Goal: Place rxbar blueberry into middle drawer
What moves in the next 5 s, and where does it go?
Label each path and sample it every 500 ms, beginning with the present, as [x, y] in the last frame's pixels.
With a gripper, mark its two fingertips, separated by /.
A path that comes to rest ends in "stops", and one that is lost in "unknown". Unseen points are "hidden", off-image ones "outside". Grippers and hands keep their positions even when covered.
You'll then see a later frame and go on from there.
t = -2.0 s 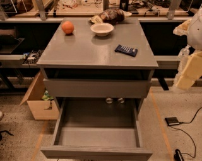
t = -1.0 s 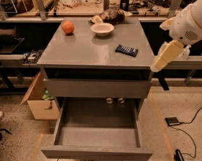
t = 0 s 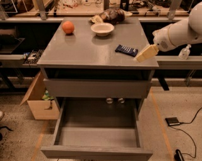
dark blue rxbar blueberry bar: [126, 51] [126, 51] [126, 51] [126, 51] [126, 51] [123, 51] [121, 50] [123, 51] [125, 51] [126, 58] [127, 71]
robot gripper with yellow fingers: [135, 60]/[140, 53] [129, 59]/[134, 52] [123, 58]/[129, 50] [119, 57]/[125, 49] [117, 56]/[123, 48] [118, 54]/[120, 49] [117, 53]/[119, 48] [119, 53]/[121, 49] [121, 54]/[122, 49] [122, 61]/[124, 55] [122, 74]/[123, 68]

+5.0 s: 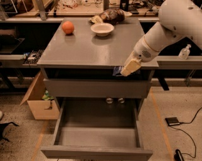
dark blue rxbar blueberry bar: [127, 71] [127, 82] [127, 87] [126, 92] [122, 108] [118, 117] [115, 122] [111, 123] [108, 126] [107, 128] [107, 129]
robot gripper with yellow fingers: [122, 74]/[123, 68] [123, 85]/[124, 79] [123, 90]/[124, 84] [123, 96]/[124, 90] [120, 110]/[122, 105] [115, 120]/[118, 114] [111, 124]/[116, 118] [108, 125]/[112, 119] [105, 127]/[109, 121] [104, 130]/[108, 124] [104, 130]/[108, 125]

